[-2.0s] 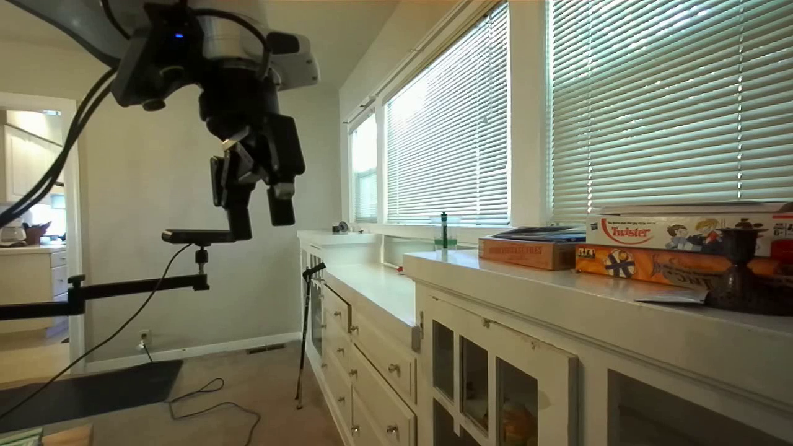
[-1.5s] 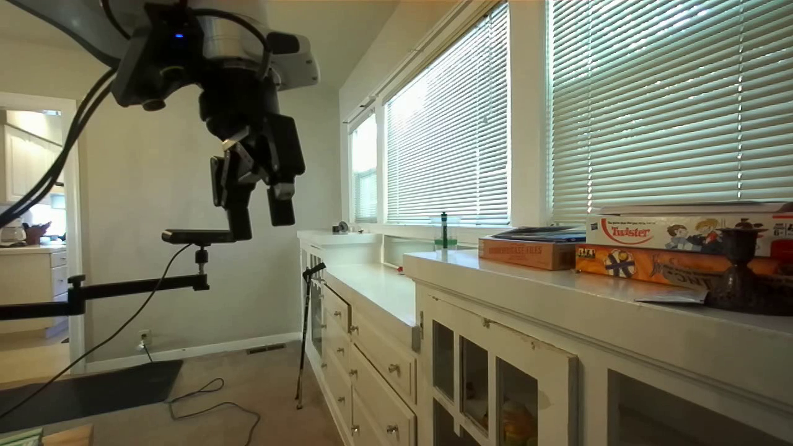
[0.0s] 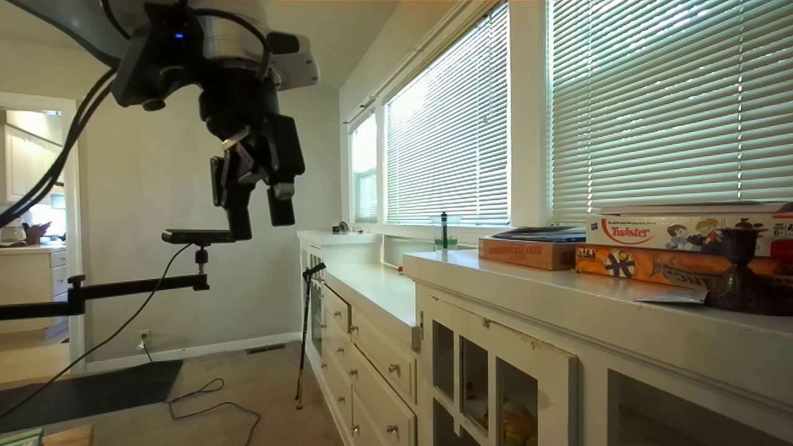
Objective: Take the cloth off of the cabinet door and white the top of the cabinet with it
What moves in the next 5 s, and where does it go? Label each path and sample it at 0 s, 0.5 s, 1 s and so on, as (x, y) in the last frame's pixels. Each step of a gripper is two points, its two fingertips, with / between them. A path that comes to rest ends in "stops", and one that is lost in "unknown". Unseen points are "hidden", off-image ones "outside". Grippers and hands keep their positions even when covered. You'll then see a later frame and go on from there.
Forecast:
gripper: (282, 225)/(243, 239) (282, 225)/(243, 239) (283, 223)/(245, 238) (321, 220)/(293, 236) (375, 242)/(350, 261) (456, 262)/(417, 287) (472, 263)/(433, 291) (538, 302)/(501, 343) (662, 403)/(590, 426) outside outside

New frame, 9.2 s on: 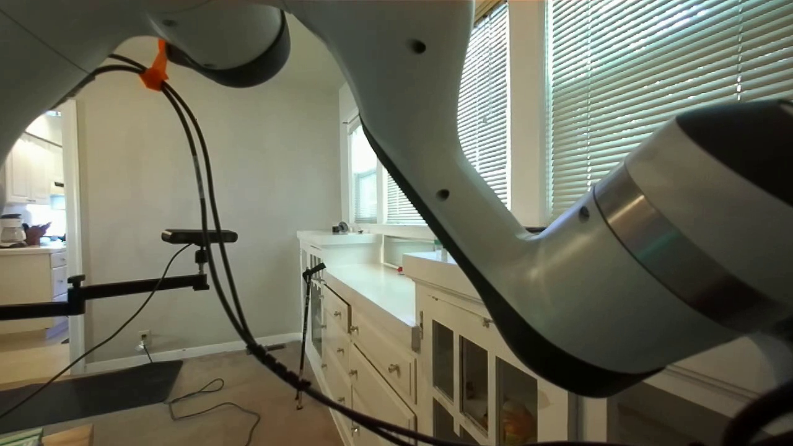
white cloth with red checkered trim: hidden hidden hidden hidden hidden (748, 295) (694, 274) (626, 248) (581, 235) (573, 241) (564, 248)
gripper: outside outside outside outside outside outside outside (656, 151)/(644, 156) (585, 131)/(576, 135) (586, 140)/(577, 143) (562, 198)/(554, 198)

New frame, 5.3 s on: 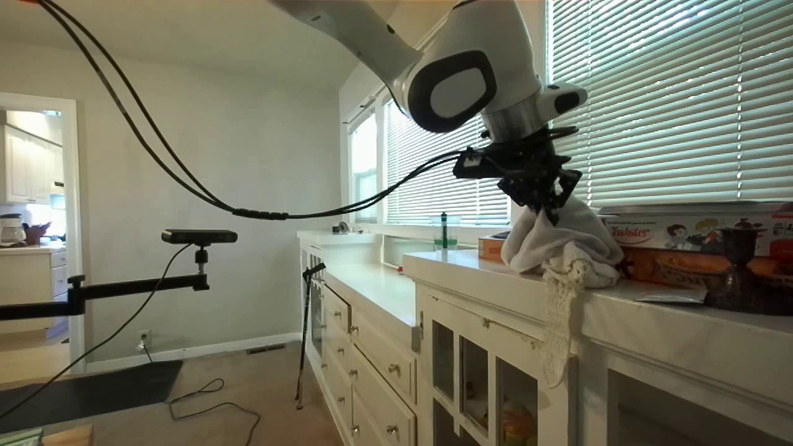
white cloth with red checkered trim: (561, 259) (559, 266) (543, 266) (505, 260) (485, 269) (495, 282) (538, 297) (573, 310) (527, 301) (487, 287) (508, 293)
gripper: (552, 224)/(545, 223) (546, 255)/(540, 253) (528, 261)/(522, 259) (484, 226)/(478, 225) (479, 234)/(474, 233) (502, 253)/(496, 252) (549, 269)/(541, 269) (595, 278)/(586, 277) (528, 260)/(521, 260) (488, 248)/(482, 248) (532, 263)/(525, 263)

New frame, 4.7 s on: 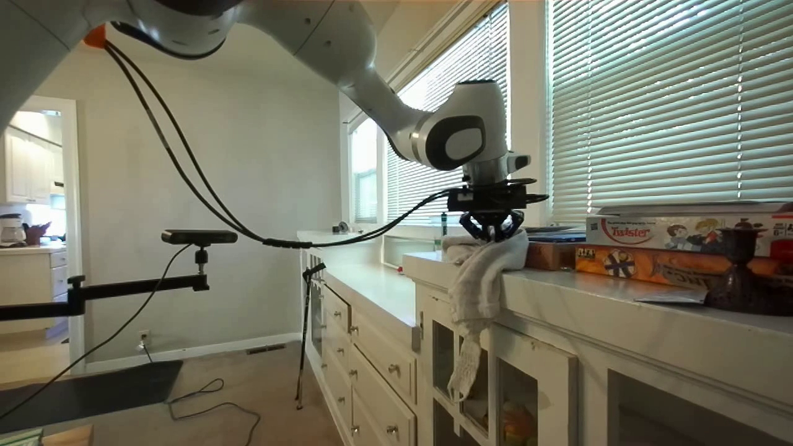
white cloth with red checkered trim: (480, 284) (522, 298) (564, 313) (538, 298) (506, 261) (526, 196) (536, 158) (538, 182) (542, 210) (545, 222) (545, 222)
gripper: (497, 253)/(491, 253) (554, 267)/(546, 266) (596, 274)/(587, 274) (528, 257)/(521, 257) (520, 227)/(513, 227) (531, 140)/(525, 143) (534, 90)/(529, 94) (537, 139)/(530, 143) (552, 138)/(523, 149) (554, 133)/(510, 136) (514, 167)/(473, 159)

